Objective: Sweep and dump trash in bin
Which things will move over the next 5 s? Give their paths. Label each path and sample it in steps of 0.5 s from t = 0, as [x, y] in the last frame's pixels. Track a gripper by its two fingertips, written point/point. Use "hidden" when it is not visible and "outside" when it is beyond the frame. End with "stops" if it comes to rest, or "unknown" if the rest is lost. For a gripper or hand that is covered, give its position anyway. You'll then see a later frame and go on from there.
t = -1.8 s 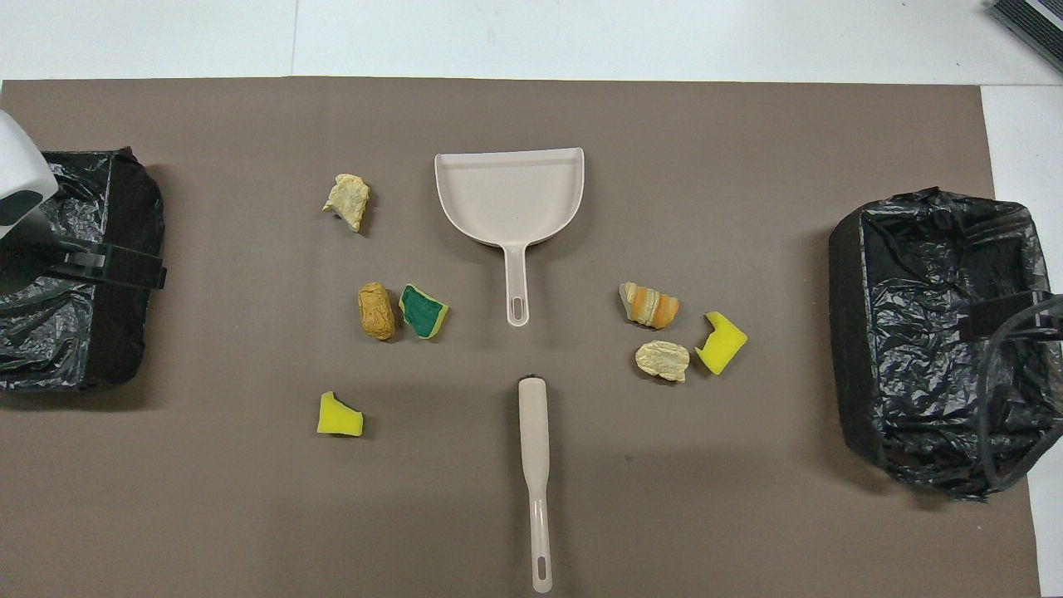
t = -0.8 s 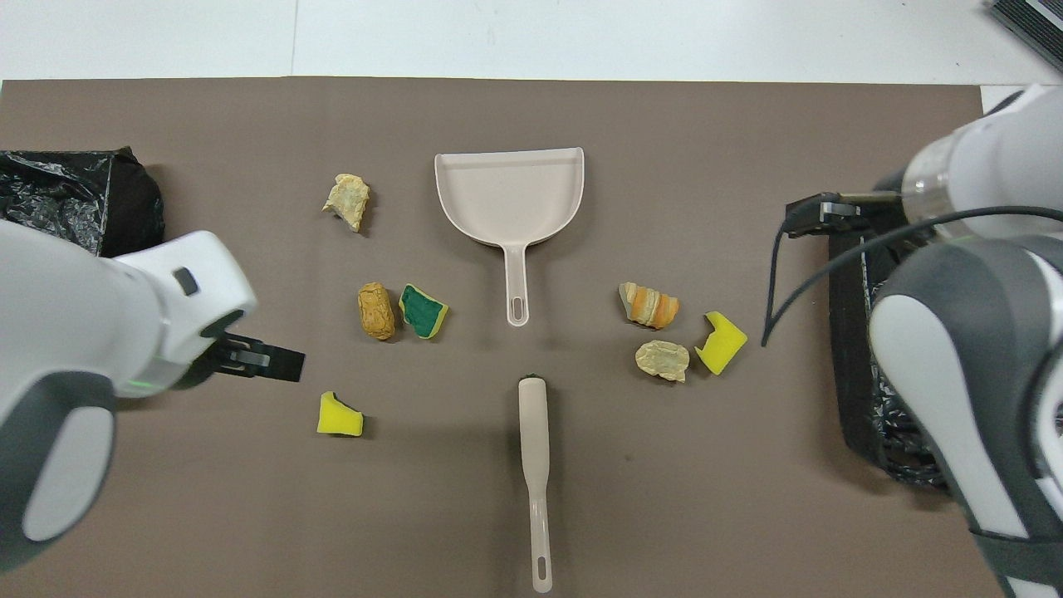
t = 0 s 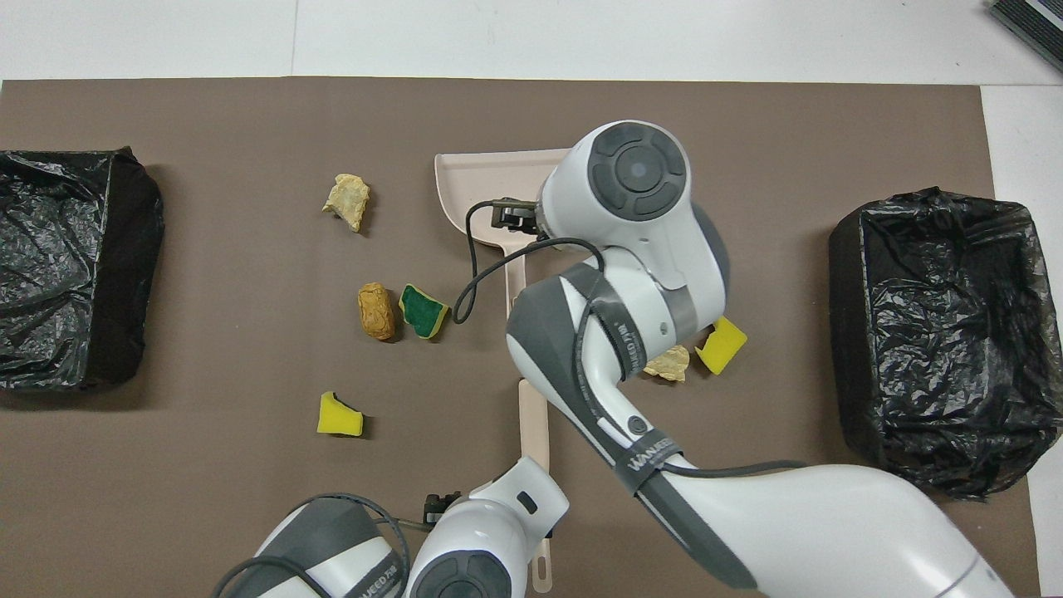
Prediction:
beige dustpan: [510, 216] [510, 216] [515, 216] [536, 189] [619, 156] [633, 218] [604, 260] [570, 296] [535, 323] [546, 334] [544, 335]
beige hand brush: [535, 482] [535, 482] [534, 478] [520, 480] [468, 427] [350, 295] [310, 269] [292, 269] [356, 332] [335, 360] [302, 430]
pale croissant piece: [347, 201] [347, 201] [347, 201] [347, 201] [347, 201] [347, 201] [354, 199] [363, 199] [402, 216] [404, 213] [407, 209]
brown bread nugget: [377, 311] [377, 311] [377, 311] [377, 311] [377, 311] [377, 311] [377, 311] [378, 312] [396, 334] stops
robot's left gripper: [527, 500]/[460, 496] [553, 510]/[489, 508] [550, 515]/[507, 513] [533, 520]/[515, 518] [475, 462]/[457, 460] [341, 329]/[323, 324] [249, 279]/[233, 272] [269, 302]/[255, 293] [340, 362]/[326, 355] [327, 392]/[309, 387] [315, 465]/[295, 471]
robot's right gripper: [578, 234]/[512, 225] [546, 264]/[485, 260] [536, 274]/[503, 274] [547, 261]/[527, 263] [686, 213]/[665, 223] [745, 231]/[736, 251] [661, 282]/[656, 302] [649, 297]/[645, 317] [614, 327]/[609, 347] [625, 340]/[620, 361] [620, 335]/[617, 356]

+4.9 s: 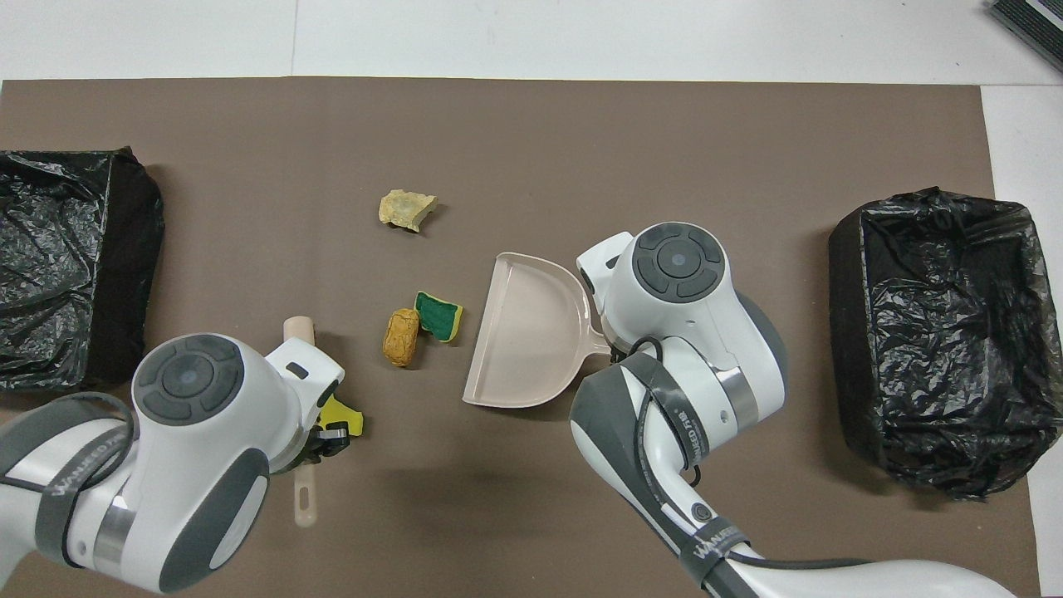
beige dustpan: [545, 334] [542, 340] [541, 341] [541, 341] [541, 341] [541, 341] [541, 341] [549, 347] [556, 353] [554, 357] [543, 376]
beige hand brush: [302, 422] [299, 483] [318, 483] [364, 413] [399, 372] [449, 379] [438, 363] [376, 282] [344, 212] [336, 195] [352, 273]
pale croissant piece: [407, 209] [409, 206] [409, 206] [409, 206] [409, 206] [409, 206] [409, 206] [409, 206] [409, 206] [411, 211] [428, 249]
brown bread nugget: [400, 336] [400, 336] [400, 336] [402, 336] [429, 329] [490, 331] [522, 336] [524, 343] [529, 349] [526, 352] [517, 372]
green-topped sponge piece: [437, 316] [437, 316] [437, 316] [437, 316] [456, 310] [504, 305] [532, 302] [533, 306] [535, 310] [534, 314] [527, 334]
yellow sponge piece: [339, 415] [339, 415] [339, 415] [392, 391] [423, 382] hidden [443, 400] stops
robot's left gripper: [312, 455]/[292, 460] [330, 506]/[314, 519] [340, 509]/[325, 522] [382, 443]/[365, 449] [403, 385]/[386, 387] [469, 424]/[452, 423] [462, 400]/[444, 400] [363, 313]/[345, 310] [318, 221]/[304, 211] [318, 222]/[306, 210] [318, 307]/[306, 295]
robot's right gripper: [622, 336]/[618, 357] [622, 340]/[619, 361] [623, 341]/[620, 361] [623, 341]/[619, 362] [623, 342]/[619, 363] [623, 343]/[619, 363] [622, 343]/[619, 364] [627, 340]/[626, 361] [634, 334]/[635, 355] [633, 343]/[633, 364] [622, 368]/[621, 390]

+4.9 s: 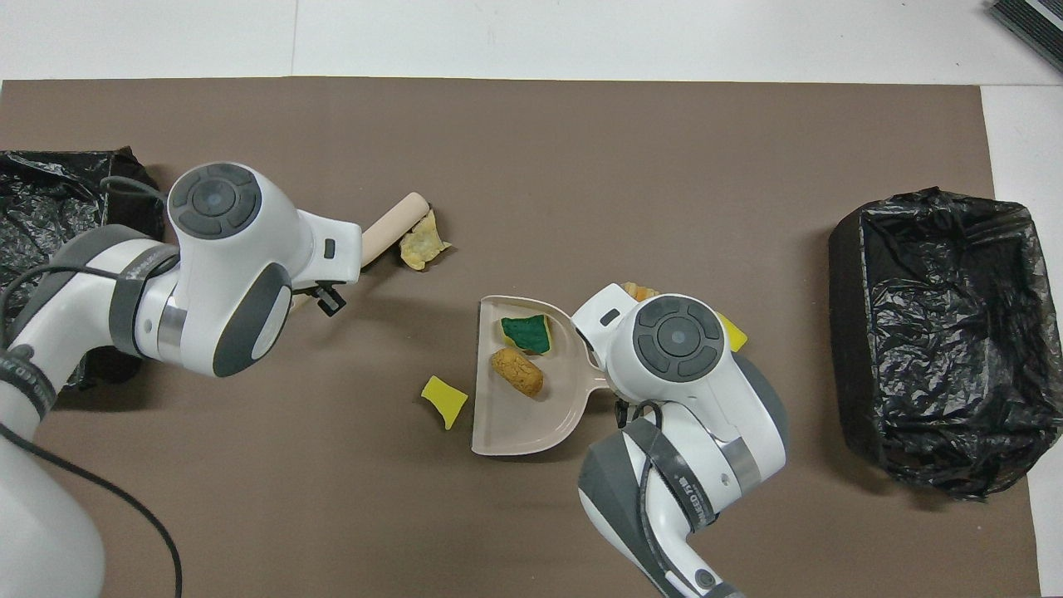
beige dustpan: [543, 375] [542, 380] [541, 380] [542, 381] [545, 387] [548, 390] [548, 390] [548, 387] [553, 358] [598, 315] [746, 287]
beige hand brush: [347, 262] [383, 345] [429, 388] [409, 423] [363, 449] [429, 470] [472, 473] [457, 483] [415, 458] [436, 482] [489, 544]
pale croissant piece: [423, 241] [457, 308] [507, 346] [508, 356] [507, 364] [510, 367] [510, 367] [512, 363] [518, 337] [561, 291] [706, 258]
brown bread nugget: [517, 372] [517, 375] [522, 381] [530, 392] [532, 397] [536, 400] [537, 400] [538, 397] [541, 371] [583, 331] [727, 306]
green-topped sponge piece: [527, 334] [527, 339] [553, 353] [553, 357] [552, 361] [556, 362] [556, 362] [557, 359] [564, 336] [609, 296] [754, 268]
yellow sponge piece: [443, 400] [443, 400] [456, 424] [451, 427] [445, 427] [458, 427] [510, 430] [515, 428] [516, 402] [557, 361] [698, 336]
robot's left gripper: [320, 292]/[308, 280] [360, 381]/[347, 371] [417, 436]/[402, 426] [406, 472]/[387, 466] [376, 480]/[357, 484] [448, 498]/[430, 502] [490, 500]/[472, 503] [469, 514]/[450, 516] [426, 488]/[407, 492] [442, 510]/[423, 513] [505, 582]/[487, 583]
robot's right gripper: [623, 367]/[622, 389] [623, 372]/[622, 393] [625, 372]/[624, 394] [625, 372]/[623, 393] [625, 370]/[625, 391] [628, 366]/[630, 387] [628, 366]/[630, 387] [629, 366]/[631, 387] [635, 350]/[635, 371] [685, 313]/[683, 335] [834, 288]/[832, 311]

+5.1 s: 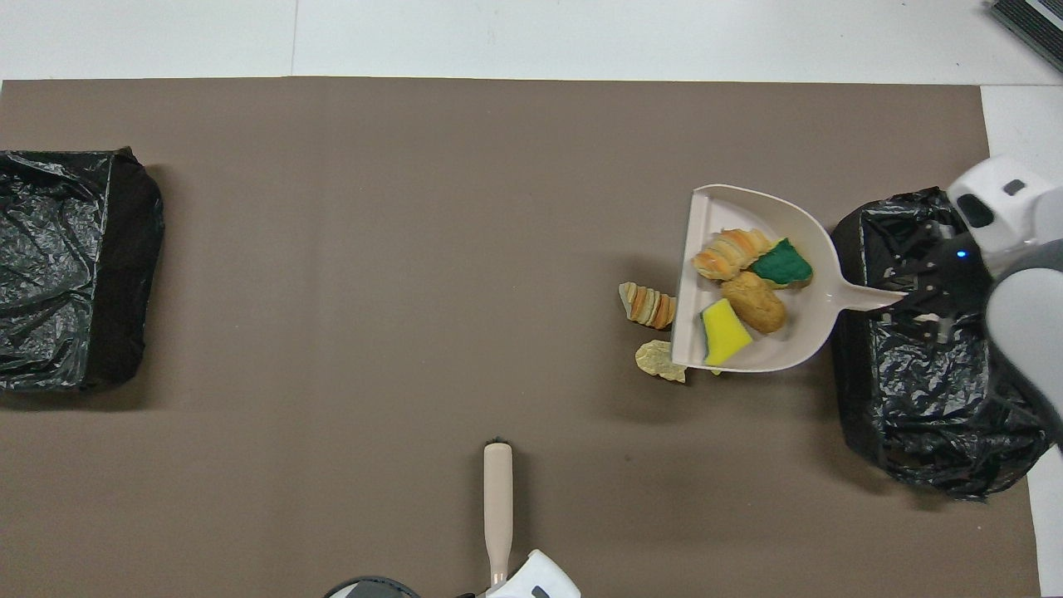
beige dustpan: [774, 282] [952, 313] [1049, 325] [1022, 308] [1023, 313] [1039, 303] [942, 228] [723, 182] [558, 208] [490, 244] [492, 248]
pale croissant piece: [733, 252] [907, 285] [978, 306] [907, 299] [886, 297] [887, 299] [887, 299] hidden hidden [887, 299] [887, 299]
brown bread nugget: [754, 302] [934, 331] [1030, 344] [972, 329] [907, 330] stops
green-topped sponge piece: [781, 264] [957, 293] [1051, 303] [983, 275] [891, 259] [892, 259] hidden [892, 259] stops
yellow sponge piece: [724, 332] [908, 365] [1009, 379] [955, 358] [890, 354] [895, 357] stops
robot's left gripper: [509, 591]/[490, 591] [515, 590]/[486, 592] [499, 515]/[432, 520] [357, 382]/[278, 374] [187, 336]/[92, 320] [170, 295]/[73, 281] [167, 303]/[70, 289] stops
robot's right gripper: [869, 290]/[867, 313] outside outside outside outside outside outside [778, 242]/[753, 255] [566, 272]/[543, 273] [490, 317]/[469, 316] [501, 310]/[462, 306]

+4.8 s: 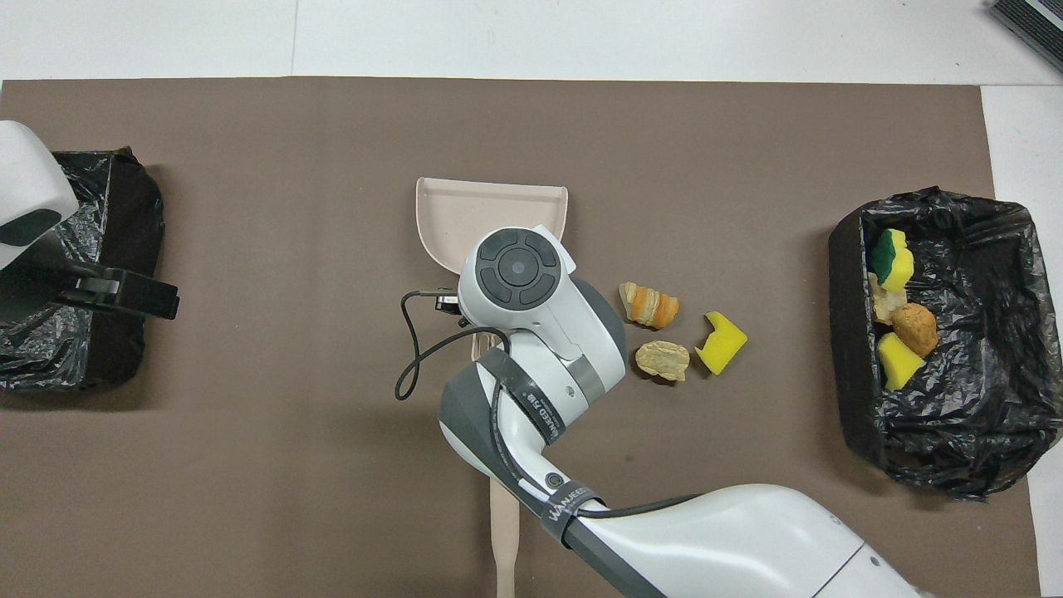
beige dustpan: [492, 248] [492, 249] [492, 249] [492, 249] [492, 249] [492, 249] [490, 249] [490, 249] [487, 247] [471, 234] [460, 244]
beige hand brush: [505, 556] [505, 556] [505, 556] [505, 556] [505, 556] [505, 556] [506, 556] [530, 541] [613, 489] [736, 415] [779, 377]
robot's left gripper: [164, 304]/[67, 291] [178, 305]/[83, 290] [323, 305]/[242, 286] [454, 296]/[385, 281] [498, 304]/[437, 293] [495, 313]/[442, 304] [488, 299]/[455, 294] [489, 300]/[454, 295] [483, 304]/[456, 300] [473, 304]/[453, 300] [415, 297]/[398, 286]
robot's right gripper: [495, 312]/[474, 310] [509, 312]/[448, 306] [542, 387]/[470, 384] [541, 525]/[472, 525] [542, 575]/[477, 579] [539, 589]/[485, 593] [517, 592]/[500, 593] [529, 584]/[511, 583] [619, 527]/[599, 526] [772, 412]/[753, 413] [806, 399]/[788, 403]

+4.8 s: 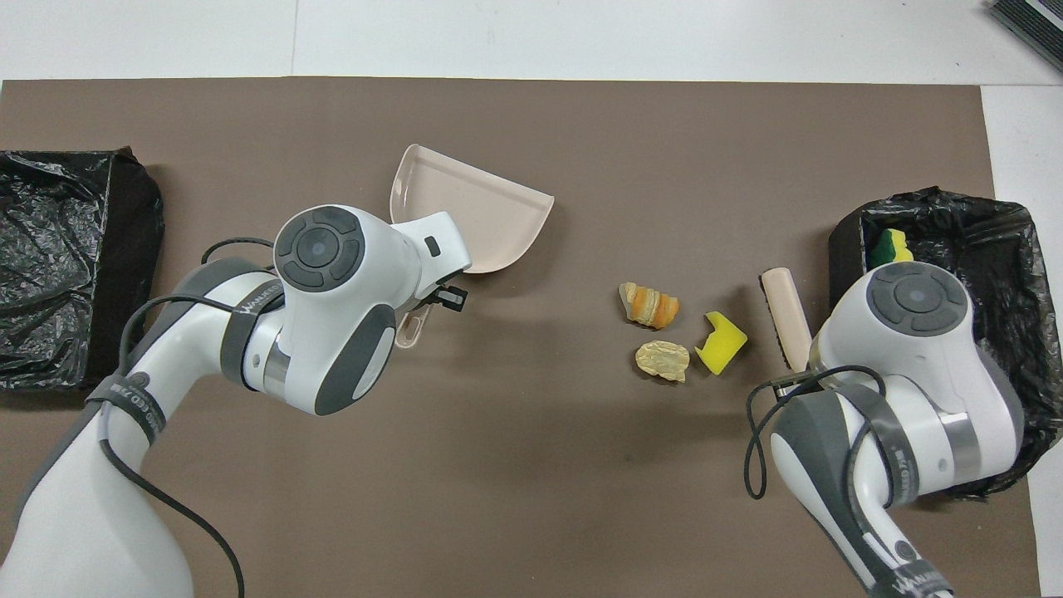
beige dustpan: [462, 226] [457, 268] [462, 305] [464, 328] [460, 336] [457, 339] [456, 339] [453, 339] [453, 339] [450, 338] [438, 335]
beige hand brush: [807, 372] [741, 385] [682, 392] [624, 401] [567, 408] [535, 412] [542, 412] [621, 366] [576, 357] [543, 369] [573, 357]
orange striped croissant piece: [649, 304] [649, 304] [624, 306] [581, 308] [538, 304] [514, 295] [508, 289] [507, 291] [496, 296] [465, 306] [434, 307]
pale oval bread piece: [663, 360] [656, 370] [616, 379] [563, 389] [518, 397] [491, 398] [483, 397] [493, 395] [493, 395] [490, 393] [479, 388]
yellow sponge wedge: [721, 342] [693, 358] [645, 369] [588, 377] [534, 379] [498, 369] [484, 358] [487, 362] [487, 361] [484, 359] [472, 354]
robot's left gripper: [438, 290]/[418, 283] [396, 315]/[382, 299] [383, 330]/[378, 310] [384, 351]/[380, 330] [379, 358]/[375, 338] [376, 360]/[372, 339] [376, 360]/[372, 340] [373, 360]/[369, 340] [373, 360]/[369, 340] [367, 358]/[363, 338] [361, 357]/[357, 337]
robot's right gripper: [824, 397]/[806, 401] [766, 406]/[750, 409] [688, 419]/[671, 420] [642, 432]/[627, 431] [565, 448]/[550, 445] [518, 438]/[503, 434] [552, 450]/[535, 450] [649, 394]/[634, 402] [594, 374]/[580, 383] [543, 406]/[528, 412] [585, 392]/[568, 397]

